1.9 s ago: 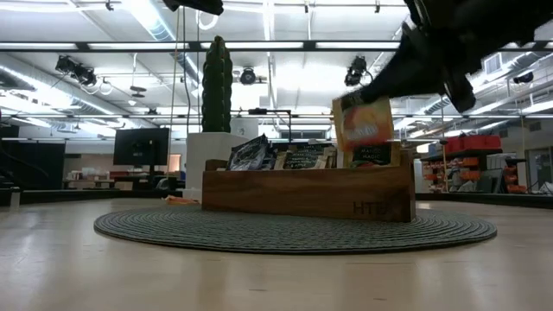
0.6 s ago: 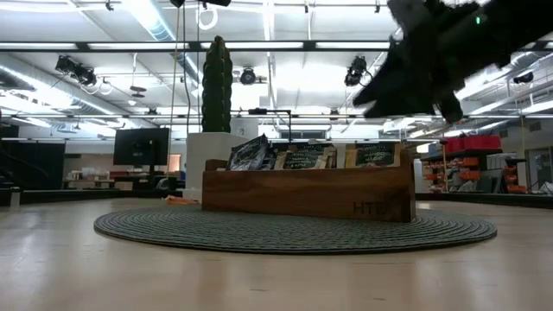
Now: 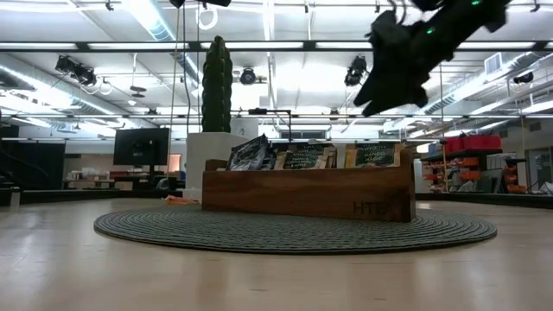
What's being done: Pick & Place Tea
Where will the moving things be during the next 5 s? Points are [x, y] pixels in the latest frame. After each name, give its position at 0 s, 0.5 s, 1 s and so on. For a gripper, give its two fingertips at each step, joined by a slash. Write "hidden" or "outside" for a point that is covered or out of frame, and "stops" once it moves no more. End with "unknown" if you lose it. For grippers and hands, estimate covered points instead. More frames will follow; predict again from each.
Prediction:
robot's left gripper: [231, 4]/outside [233, 11]/[233, 5] [233, 12]/[234, 6] [233, 12]/[234, 6] [233, 12]/[234, 6] [234, 11]/[234, 5] outside outside outside outside outside
robot's right gripper: [355, 103]/[364, 114] [344, 141]/[349, 144] [335, 185]/[337, 182] [340, 205]/[341, 201] [337, 188]/[337, 188] [316, 46]/[316, 46] outside outside outside outside outside

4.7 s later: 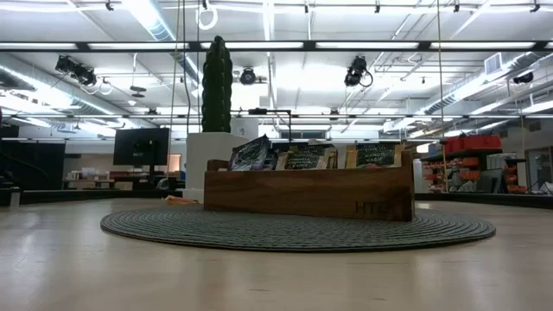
yellow mango tea packet: hidden hidden hidden hidden [325, 10] [354, 86] [373, 145] [372, 163] [371, 175] stops
robot's left gripper: outside outside outside outside outside outside outside outside outside [156, 73]/[161, 70] [147, 154]/[172, 145]
robot's right gripper: outside outside outside outside outside [352, 92]/[352, 92] [367, 141]/[367, 141] [367, 143]/[369, 145] [356, 108]/[364, 124] [330, 13]/[337, 35] [327, 12]/[334, 33]

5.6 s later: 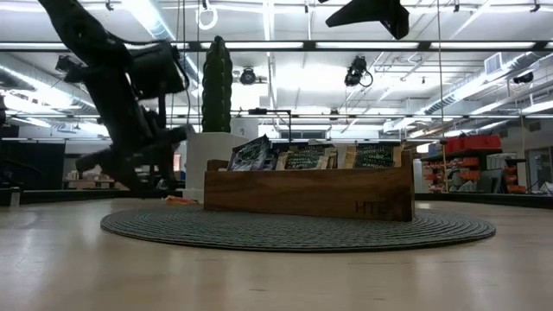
yellow mango tea packet: [180, 200] [180, 200] [177, 200] [192, 138] [221, 41] [249, 18] [251, 18] [252, 18] [280, 15] [330, 48] [354, 114]
robot's left gripper: [148, 193]/[174, 185] [155, 207]/[178, 201] [157, 208]/[158, 208] [172, 157]/[173, 157] [210, 52]/[210, 52] [236, 30]/[236, 30] [241, 30]/[242, 30] [242, 30]/[242, 29] [238, 33]/[240, 30] [236, 31]/[240, 23] [237, 32]/[241, 23]
robot's right gripper: [320, 2]/[328, 24] outside/[326, 21] outside/[326, 21] outside/[326, 21] outside/[298, 7] outside/[279, 8] outside/[273, 24] [267, 7]/[268, 8] [286, 6]/[286, 6] [344, 20]/[344, 20] [363, 107]/[363, 107]

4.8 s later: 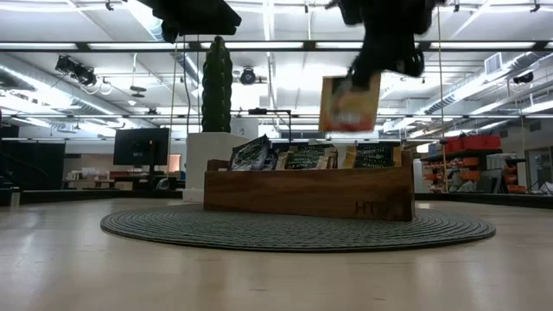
yellow mango tea packet: [350, 103] [360, 131] [366, 157] [367, 171] stops
robot's left gripper: [236, 31]/[241, 22] [237, 32]/[241, 24] [237, 37]/[242, 29] [237, 38]/[243, 30] [235, 27]/[239, 18] [196, 36]/[196, 36] [169, 37]/[169, 36] [148, 29]/[148, 29] [139, 75]/[139, 75] [140, 76]/[138, 73] [140, 72]/[138, 69]
robot's right gripper: [356, 79]/[356, 79] [368, 118]/[368, 118] [367, 129]/[367, 129] [372, 151]/[373, 153] [385, 81]/[391, 95] [411, 49]/[411, 49] [403, 47]/[403, 47] [400, 49]/[400, 49] [406, 55]/[406, 55] [433, 49]/[433, 49] [408, 13]/[408, 13]

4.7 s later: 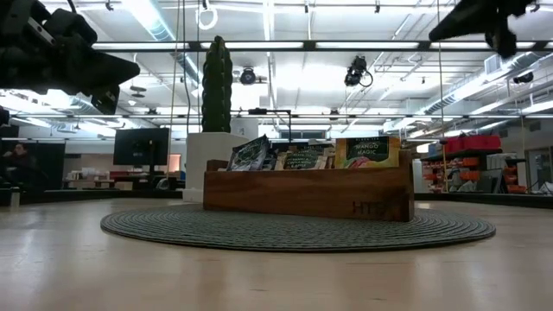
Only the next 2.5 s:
robot's right gripper: [430, 37]/[430, 37] [416, 18]/[416, 18] outside [436, 47]/[436, 47] [436, 78]/[436, 78] [437, 77]/[435, 79]

